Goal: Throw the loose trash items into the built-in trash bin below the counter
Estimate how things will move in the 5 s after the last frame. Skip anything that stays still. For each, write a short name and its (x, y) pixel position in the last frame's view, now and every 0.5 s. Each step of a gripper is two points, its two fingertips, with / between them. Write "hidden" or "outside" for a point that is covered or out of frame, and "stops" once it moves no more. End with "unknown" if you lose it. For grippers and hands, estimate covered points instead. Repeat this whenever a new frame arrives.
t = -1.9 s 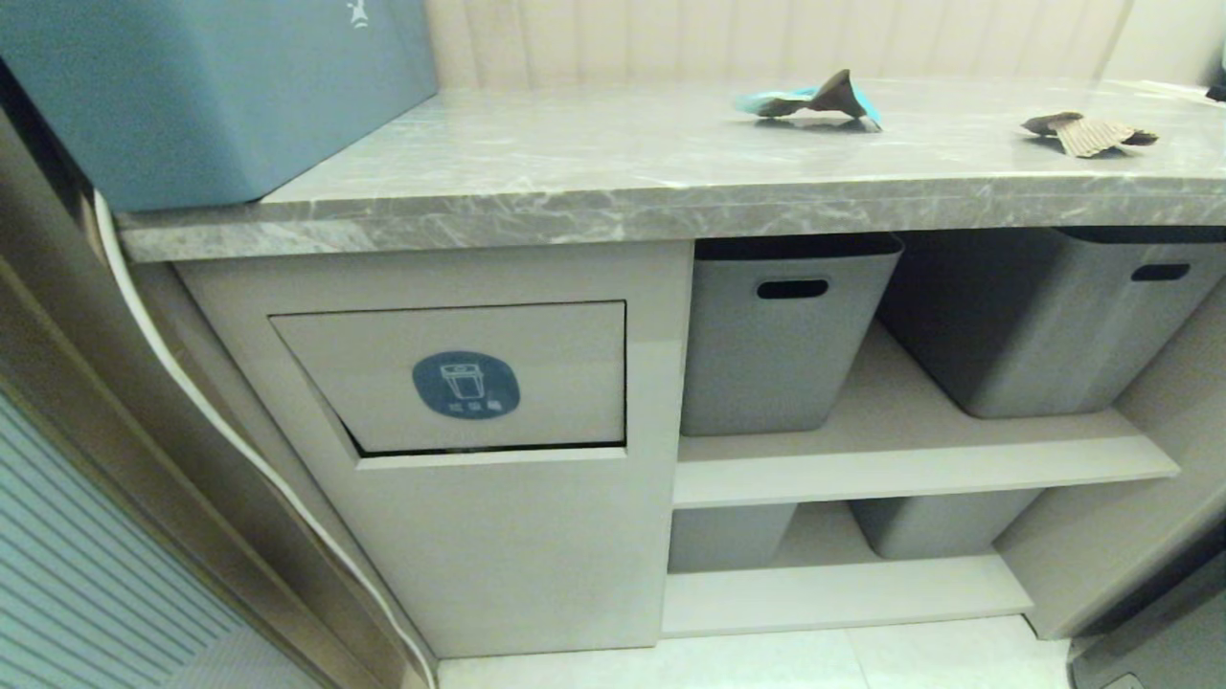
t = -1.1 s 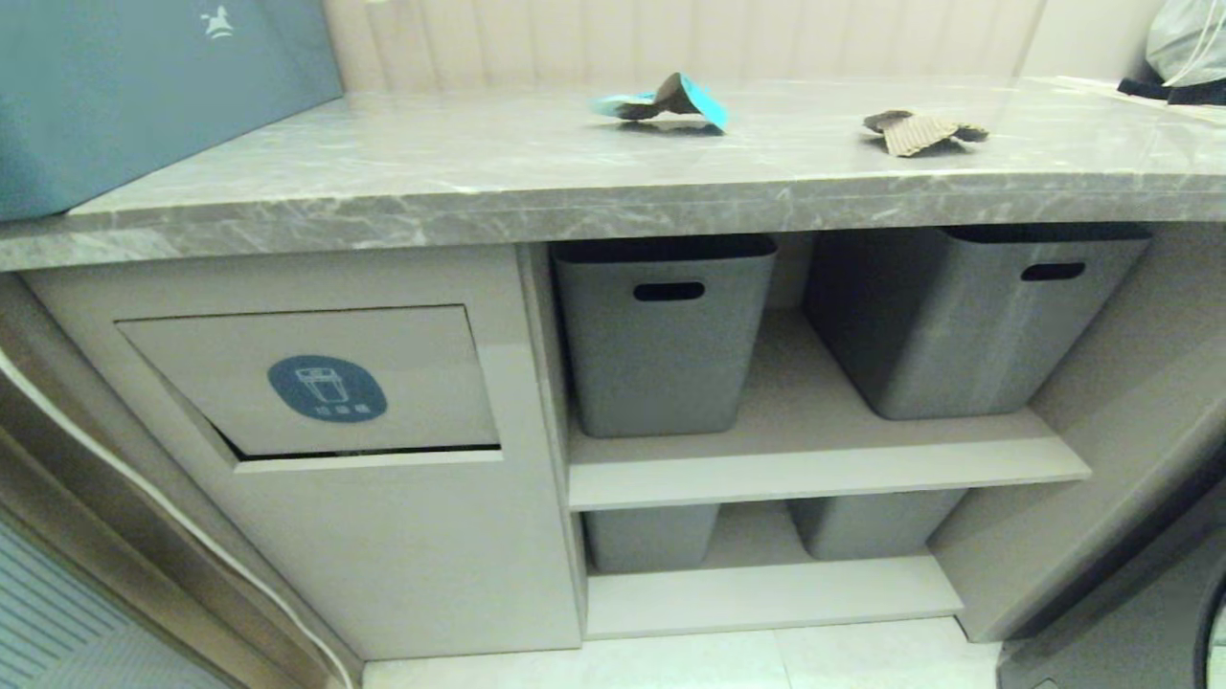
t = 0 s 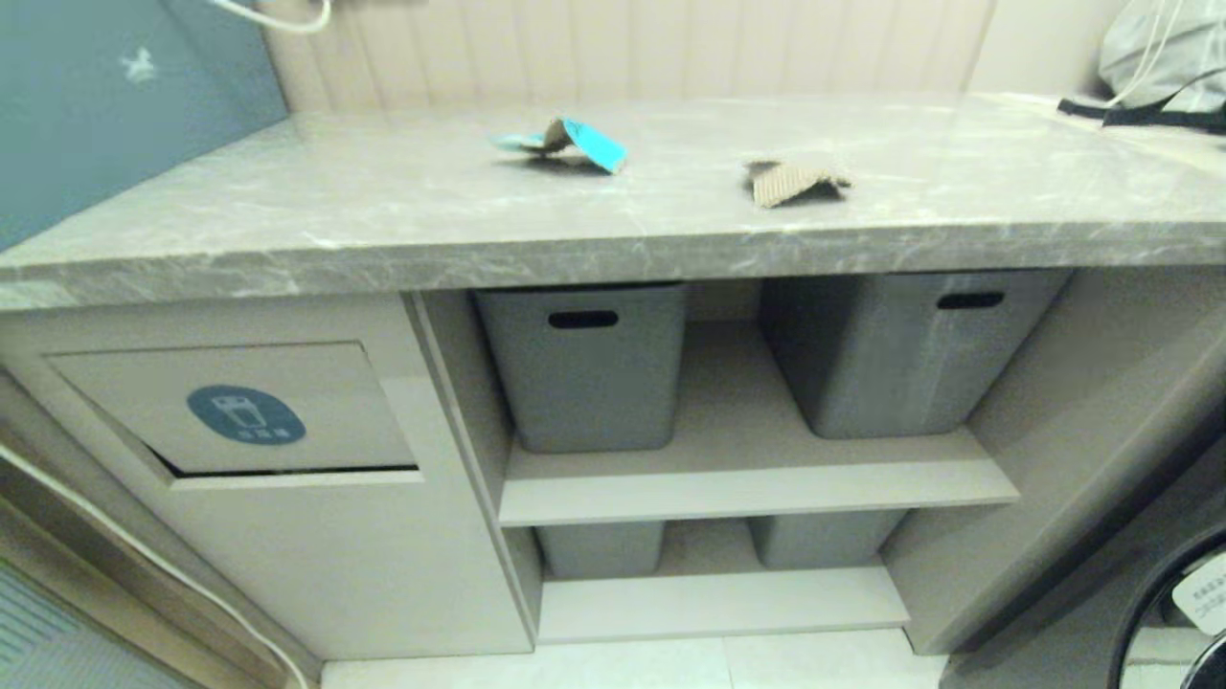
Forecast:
blue cardboard scrap: (565, 145) (579, 238) (585, 299) (586, 341) stops
brown corrugated cardboard scrap: (795, 182) (769, 280) (755, 345) (747, 387) stops
trash bin flap with blue sticker: (241, 411) (284, 464) (311, 501) (331, 528) stops
robot's left gripper: outside outside outside outside (5, 621)/(9, 622) (317, 364)/(318, 363) (504, 251)/(532, 181) (556, 317)/(591, 243) (565, 349)/(603, 276) (574, 343)/(604, 266) (584, 345)/(611, 271)

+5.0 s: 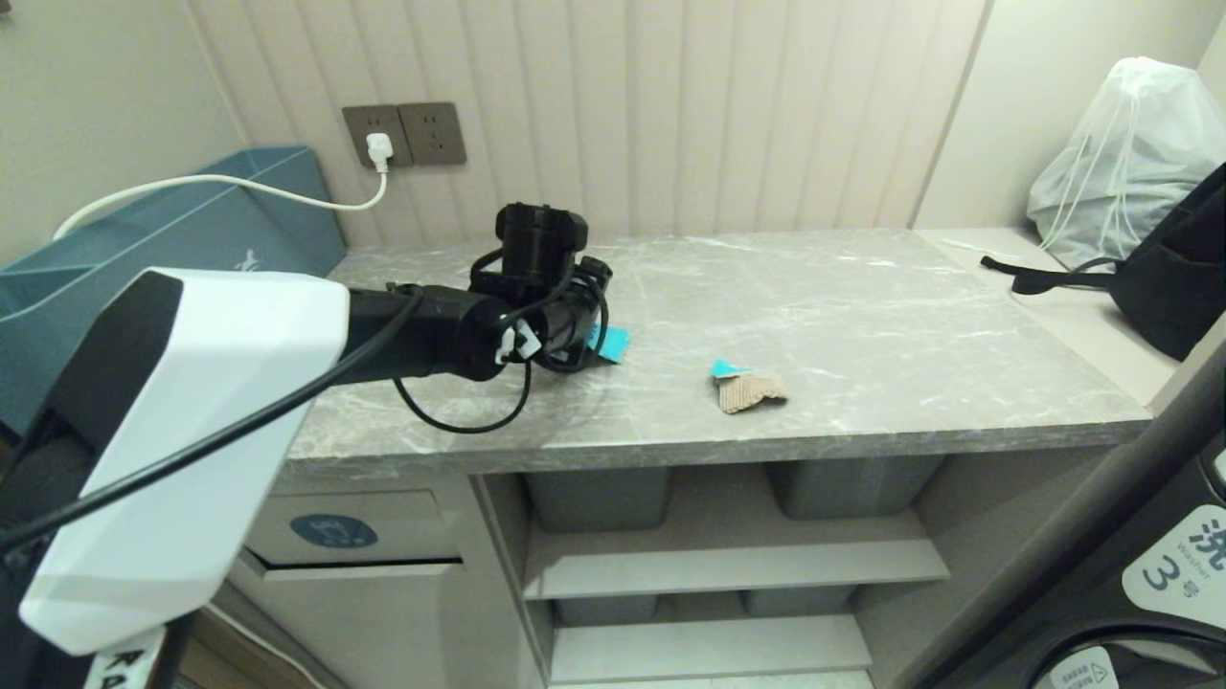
blue cardboard scrap: (586, 341) (588, 339) (586, 322) (466, 227) (147, 337) (70, 442) (142, 492) (230, 463) (277, 426) (282, 390) hidden
brown corrugated cardboard scrap: (747, 387) (747, 387) (747, 387) (748, 384) (755, 343) (770, 278) (789, 193) (801, 134) stops
trash bin flap with blue sticker: (331, 528) (331, 528) (331, 528) (330, 527) (310, 501) (283, 462) (249, 413) (226, 382) (231, 371) (236, 352) (234, 346)
robot's left gripper: (584, 345)/(611, 271) (589, 335)/(605, 291) (591, 296)/(592, 293) (489, 206)/(491, 203) (171, 342)/(174, 340) (72, 421)/(74, 418) (133, 468)/(133, 464) (226, 439)/(226, 435) (267, 406)/(267, 403) (270, 375)/(269, 372) (299, 395)/(280, 348)

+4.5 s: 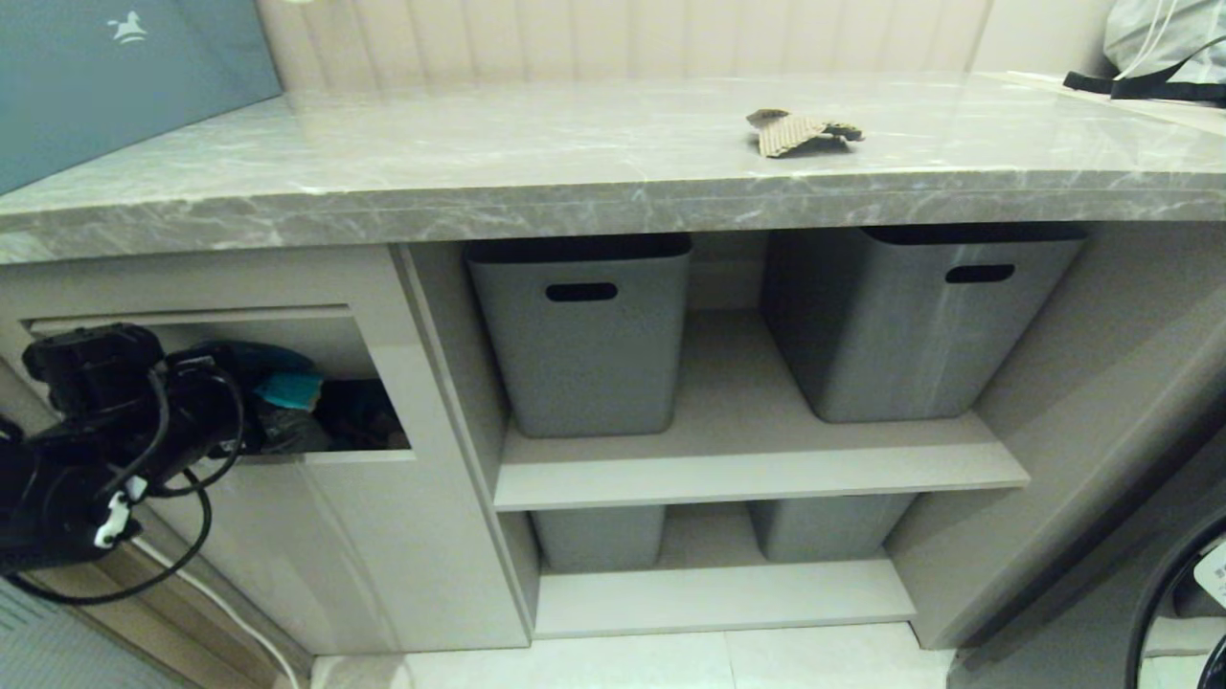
brown corrugated cardboard scrap: (801, 134) (801, 134) (801, 134) (801, 134) (801, 134) (801, 134) (801, 134) (801, 134) (801, 134) (795, 146) (780, 229)
trash bin flap with blue sticker: (236, 352) (234, 346) (233, 340) (231, 333) (231, 337) (235, 349) (231, 374) (233, 374) (227, 383) (235, 388) (264, 434)
robot's left gripper: (269, 374)/(268, 371) (297, 395)/(280, 350) (326, 397)/(302, 333) (333, 418)/(313, 347) (333, 405)/(307, 331) (305, 445)/(278, 365) (264, 454)/(241, 362) (162, 495)/(164, 463) (121, 622)/(126, 621) outside outside

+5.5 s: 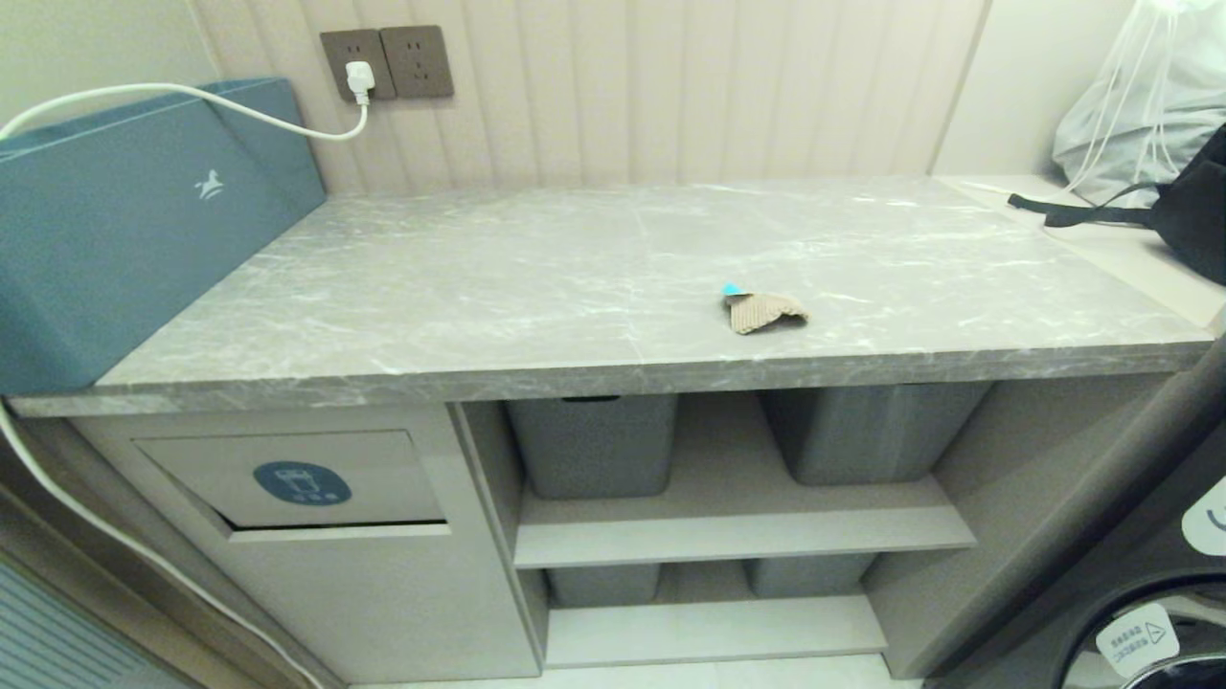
brown corrugated cardboard scrap: (760, 310) (750, 369) (748, 379) (747, 385) (747, 387) (747, 387) (747, 387) (747, 386) (745, 382) (739, 378) (733, 360)
trash bin flap with blue sticker: (297, 480) (324, 516) (328, 523) stops
robot's left gripper: outside outside (15, 664)/(39, 679) (358, 312)/(416, 346) (589, 271)/(661, 304) (684, 276)/(761, 319) (721, 300)/(796, 349) (730, 324)/(800, 375) (717, 339)/(784, 391) (711, 338)/(778, 390) (727, 350)/(760, 376)

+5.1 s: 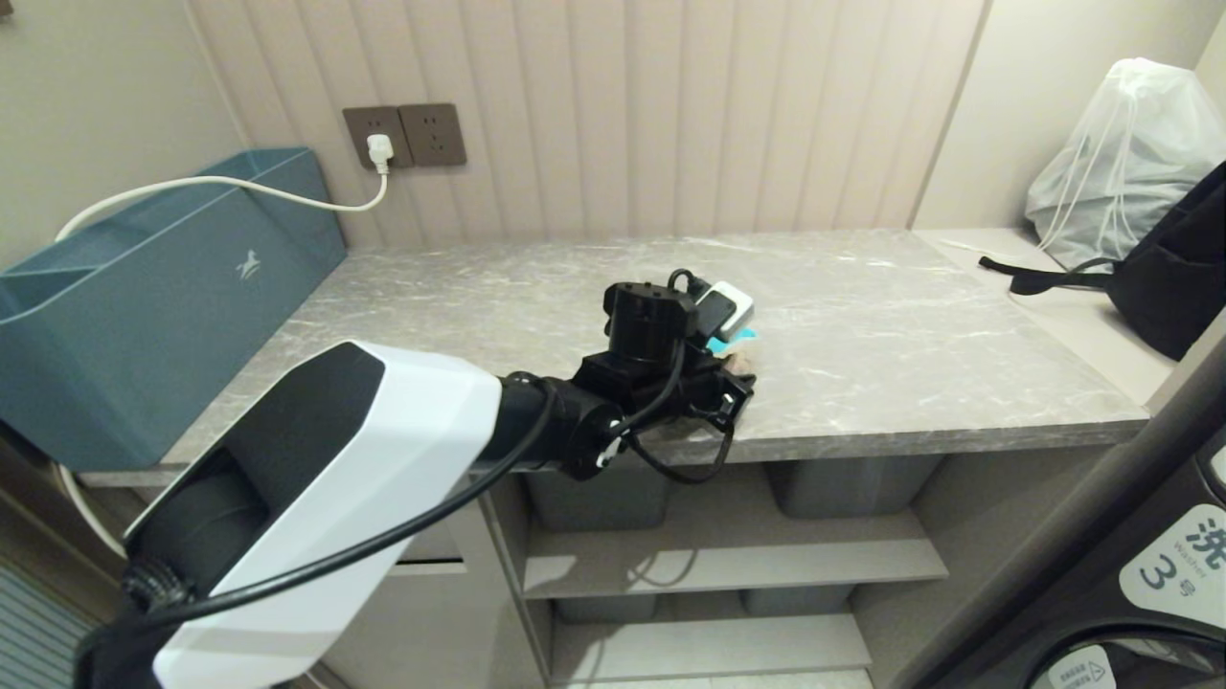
brown corrugated cardboard scrap: (732, 358) (734, 340) (670, 290) (391, 266) (202, 426) (69, 555) (159, 522) (222, 455) hidden hidden hidden
trash bin flap with blue sticker: (331, 528) (331, 528) (331, 528) (327, 523) (307, 495) (285, 464) (251, 418) (229, 383) (236, 360) (236, 347) (228, 331)
robot's left gripper: (732, 354)/(755, 372) (739, 353)/(742, 355) (684, 312)/(687, 314) (355, 255)/(359, 254) (43, 476)/(46, 471) (83, 553)/(83, 547) (169, 523)/(170, 518) (256, 435)/(255, 430) (302, 379)/(301, 375) (325, 376)/(324, 372) (341, 389)/(331, 345)

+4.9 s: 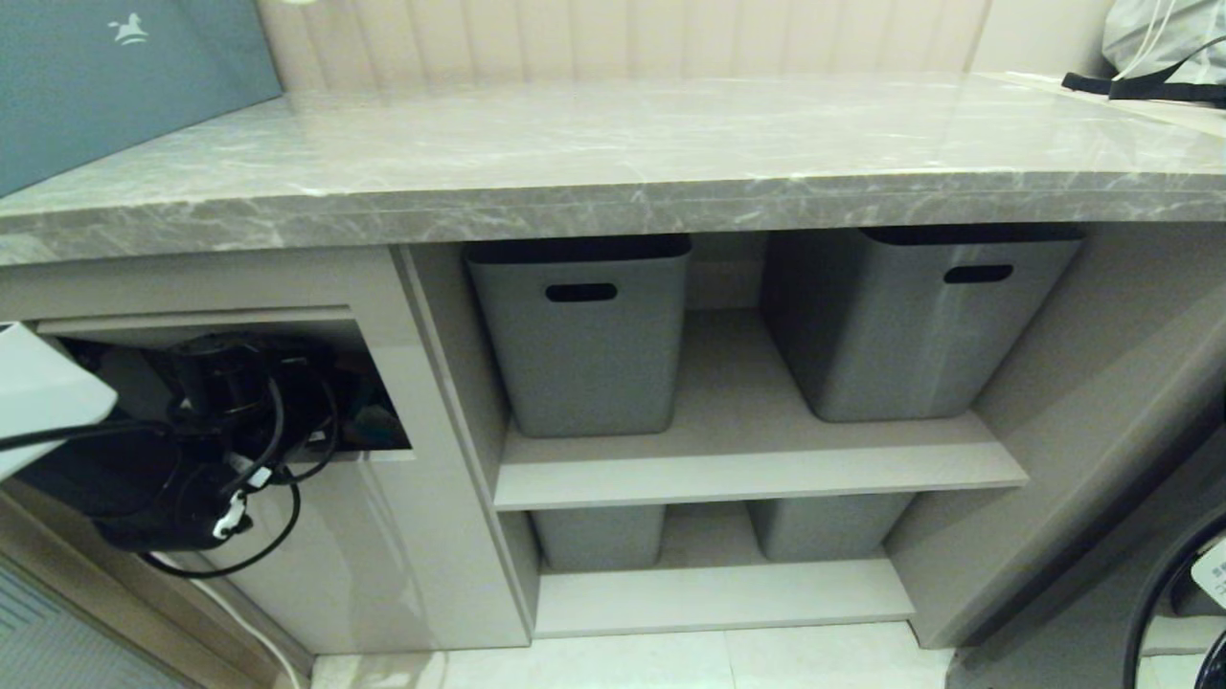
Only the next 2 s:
trash bin flap with blue sticker: (228, 331) (228, 334) (230, 372) (232, 375) (225, 385)
robot's left gripper: (340, 387)/(331, 347) (339, 410)/(326, 348) (288, 444)/(271, 364) (194, 465)/(195, 460) (160, 564)/(164, 563)

